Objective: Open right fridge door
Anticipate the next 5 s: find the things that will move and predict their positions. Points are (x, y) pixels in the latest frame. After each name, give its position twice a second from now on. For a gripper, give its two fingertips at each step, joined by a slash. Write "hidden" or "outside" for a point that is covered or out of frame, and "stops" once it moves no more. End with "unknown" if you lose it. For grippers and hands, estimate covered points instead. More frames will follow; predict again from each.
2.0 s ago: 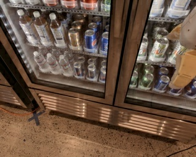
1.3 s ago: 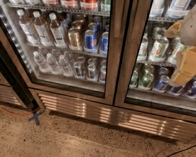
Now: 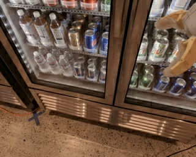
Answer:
robot gripper: (155, 25)/(164, 73) (157, 24)/(154, 70) (156, 19)/(145, 61) (153, 12)/(138, 52) (149, 9)/(135, 47) (147, 8)/(133, 44) (145, 8)/(131, 42) (144, 8)/(133, 43) (142, 9)/(133, 43) (139, 9)/(132, 44) (135, 11)/(132, 46)

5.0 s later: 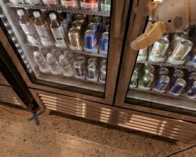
robot gripper: (135, 11)/(132, 46) (134, 12)/(129, 39) (133, 15)/(129, 29) (133, 15)/(131, 26) (133, 16)/(132, 23) (133, 16)/(133, 21) (132, 16)/(133, 21) (132, 16)/(133, 21) stops

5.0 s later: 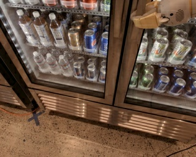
steel-framed glass fridge door: (159, 57) (159, 57) (159, 57) (159, 57) (159, 57) (159, 57) (159, 57) (159, 57) (159, 57) (157, 53) (157, 53)
robot gripper: (131, 15)/(133, 20) (128, 18)/(129, 21) (126, 20)/(127, 23) (126, 20)/(128, 23) (126, 20)/(128, 23) (126, 20)/(128, 23) (126, 20)/(128, 23) (127, 19)/(128, 23) (127, 19)/(128, 23) (126, 14)/(126, 24) (126, 14)/(127, 22)

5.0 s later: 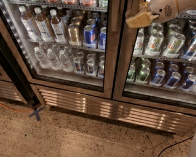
steel-framed glass fridge door: (157, 53) (157, 53) (157, 53) (156, 53) (154, 51) (154, 48) stops
robot gripper: (126, 14)/(127, 22) (125, 14)/(126, 19) (124, 13)/(126, 17) (122, 12)/(124, 16) (118, 10)/(119, 15) (121, 11)/(120, 16) (121, 11)/(120, 15) (120, 10)/(119, 14) (119, 10)/(119, 14) (118, 10)/(118, 13) (117, 10)/(118, 13)

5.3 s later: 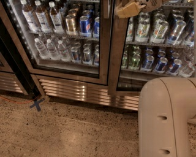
robot gripper: (116, 10)/(118, 13) (117, 10)/(119, 14) (116, 10)/(119, 14) (116, 10)/(118, 13) (116, 7)/(118, 11) (117, 6)/(119, 9) (119, 5)/(121, 9) (121, 5)/(123, 9) (123, 5)/(125, 9) stops

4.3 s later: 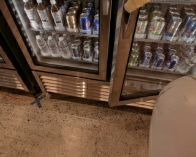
steel-framed glass fridge door: (156, 50) (156, 50) (156, 50) (156, 51) (157, 51) (158, 51) (158, 51) (158, 50) (159, 51) (160, 51) (163, 54)
robot gripper: (124, 6)/(126, 9) (124, 6)/(126, 9) (126, 5)/(127, 8) (128, 3)/(129, 7) (131, 1)/(133, 5) (135, 0)/(137, 3) (141, 0)/(143, 4) (147, 1)/(149, 5) outside outside outside

